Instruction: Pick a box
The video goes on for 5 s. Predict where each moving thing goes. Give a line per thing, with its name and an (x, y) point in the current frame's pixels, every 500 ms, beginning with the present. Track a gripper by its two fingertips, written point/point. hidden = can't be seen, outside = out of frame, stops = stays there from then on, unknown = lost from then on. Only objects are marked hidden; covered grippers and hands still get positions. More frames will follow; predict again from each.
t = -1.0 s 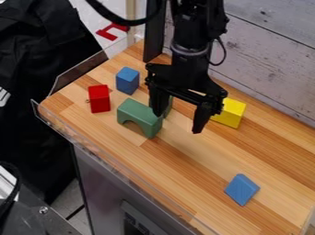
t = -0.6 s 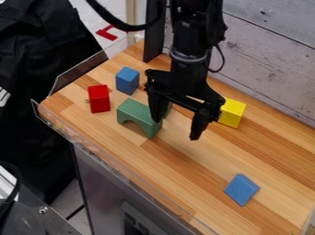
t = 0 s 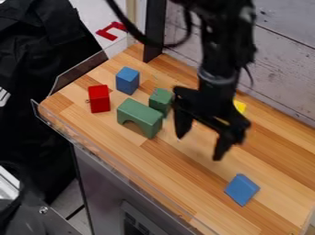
blue triangular block: (242, 189) (242, 189) (242, 189) (242, 189) (239, 190) (236, 184) (238, 158) (232, 142) (206, 144) (194, 154) (194, 153)
black robot gripper: (180, 137)/(217, 159) (200, 154)/(236, 180) (211, 161)/(248, 189) (218, 175)/(254, 205) (220, 183)/(251, 209) (223, 180)/(248, 198) (224, 153)/(252, 171) (218, 138)/(245, 153) (192, 141)/(217, 154) (180, 152)/(207, 164) (176, 142)/(212, 155)

